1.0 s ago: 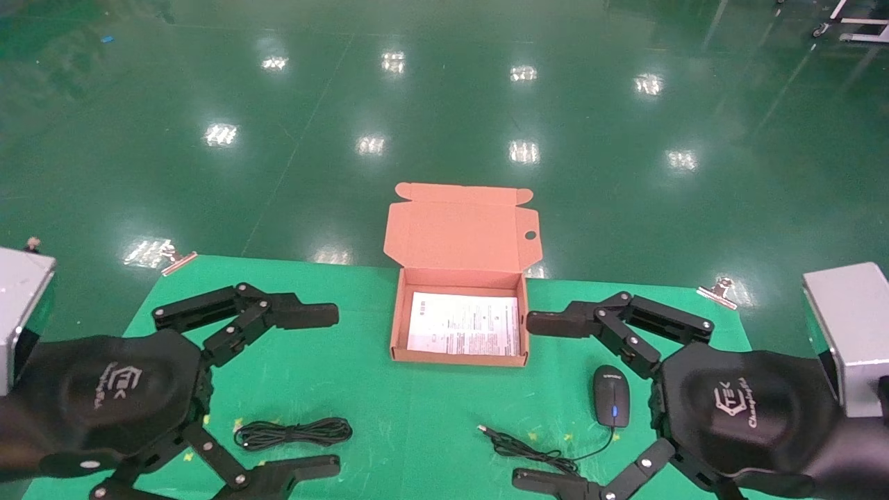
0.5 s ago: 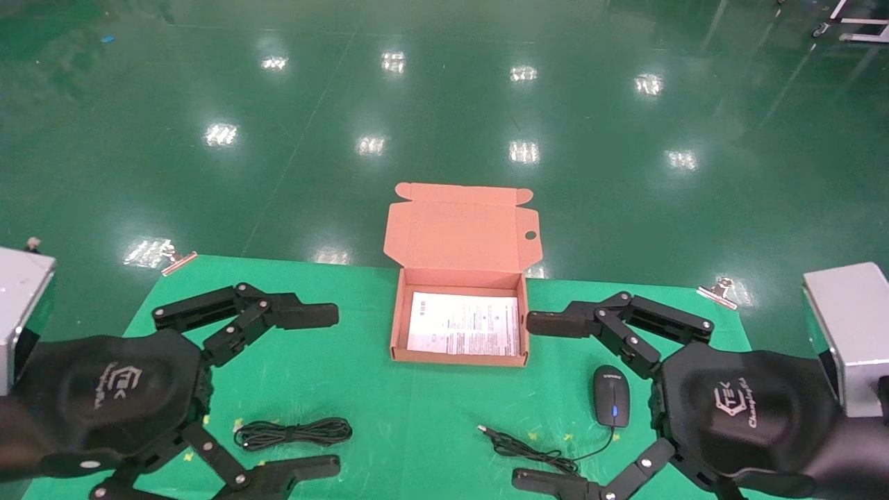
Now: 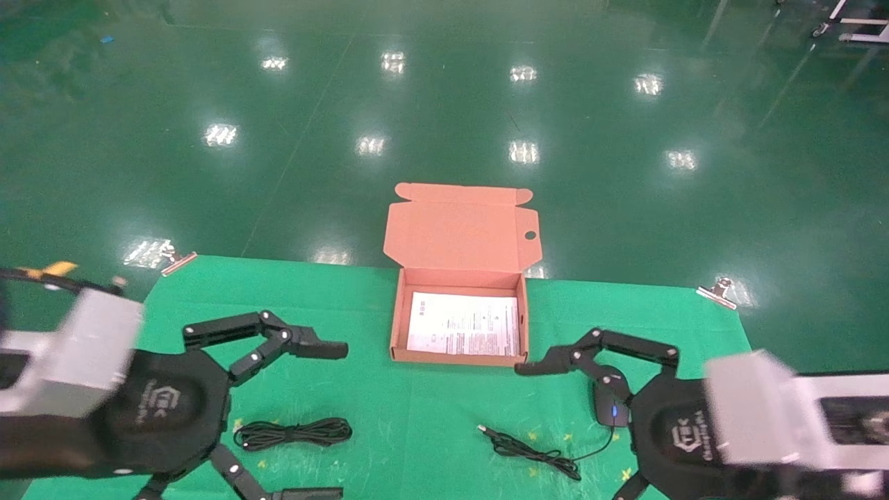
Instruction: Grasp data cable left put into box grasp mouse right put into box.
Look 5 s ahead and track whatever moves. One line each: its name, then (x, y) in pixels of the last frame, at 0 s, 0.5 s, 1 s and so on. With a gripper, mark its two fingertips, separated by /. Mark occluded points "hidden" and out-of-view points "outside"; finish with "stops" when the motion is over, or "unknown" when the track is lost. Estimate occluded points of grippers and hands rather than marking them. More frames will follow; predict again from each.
coiled black data cable: (293, 433) (293, 433) (293, 433) (293, 433) (293, 433) (293, 433) (293, 433) (293, 433) (294, 431) (293, 426) (284, 292)
black wired mouse: (610, 399) (610, 399) (610, 399) (610, 399) (610, 399) (610, 399) (610, 399) (610, 399) (610, 397) (607, 394) (576, 296)
robot's left gripper: (332, 488)/(340, 377) (296, 481)/(314, 398) (265, 470)/(288, 404) (270, 477)/(279, 416) (289, 468)/(288, 414) (287, 465)/(285, 413) (281, 462)/(279, 413) (285, 458)/(284, 420) (287, 449)/(287, 432) (284, 433)/(284, 426) (276, 319)/(275, 311)
robot's right gripper: outside/(525, 391) (580, 485)/(545, 410) (593, 476)/(557, 416) (577, 496)/(556, 433) (554, 495)/(550, 435) (553, 487)/(550, 430) (553, 482)/(551, 428) (551, 476)/(549, 434) (548, 465)/(547, 446) (553, 431)/(553, 425) (570, 258)/(572, 253)

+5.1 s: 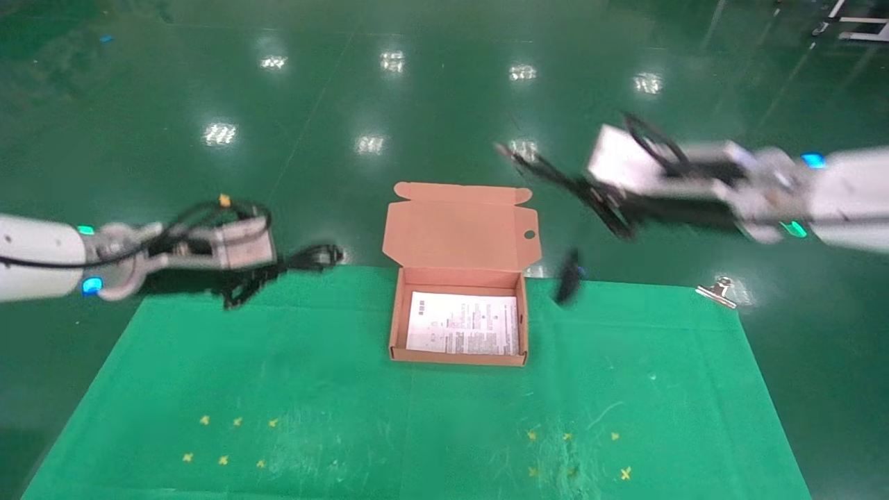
coiled black data cable: (282, 265) (308, 177) (296, 168) (254, 187) (249, 193) (249, 193) (272, 202) (387, 248) (448, 290) (452, 295) (451, 301)
black wired mouse: (569, 276) (442, 150) (446, 182) (435, 226) (434, 271) (431, 313) (434, 320) stops
robot's left gripper: (280, 288)/(279, 281) (302, 193)/(300, 186) (288, 186)/(286, 179) (247, 206)/(244, 199) (241, 210)/(238, 203) (240, 210)/(238, 203) (267, 221)/(264, 214) (375, 258)/(374, 252) (435, 299)/(434, 293) (440, 303)/(439, 296) (430, 274)/(427, 256)
robot's right gripper: (554, 216)/(555, 211) (436, 71)/(438, 65) (420, 87)/(422, 81) (421, 151)/(423, 146) (413, 216)/(415, 212) (444, 269)/(446, 266) (454, 272)/(459, 264) (532, 236)/(546, 214) (589, 239)/(619, 199) (601, 245)/(636, 199) (601, 207)/(637, 156)

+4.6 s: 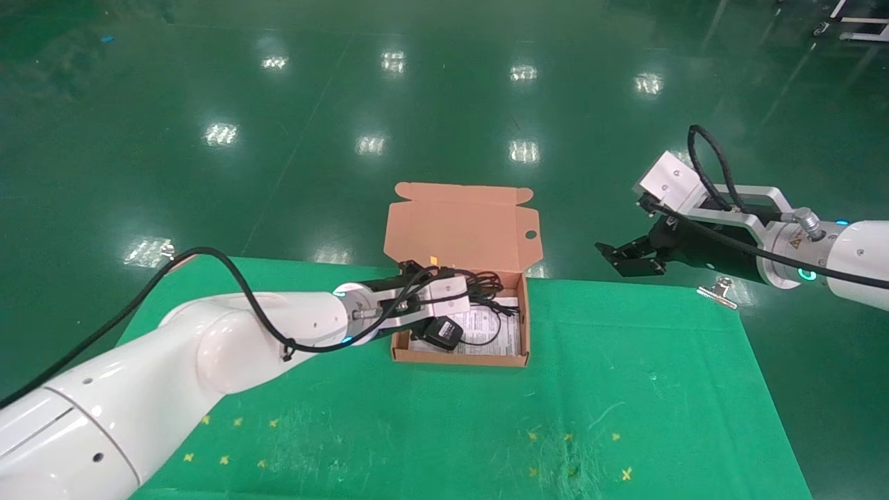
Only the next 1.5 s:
coiled black data cable: (451, 294) (450, 303) (449, 312) (449, 317)
robot's left gripper: (439, 304)/(438, 295) (427, 261)/(422, 239) (416, 274)/(401, 234) (413, 324)/(390, 276)
robot's right gripper: (600, 244)/(636, 198) (603, 193)/(639, 140) (589, 216)/(623, 163) (550, 290)/(579, 238)

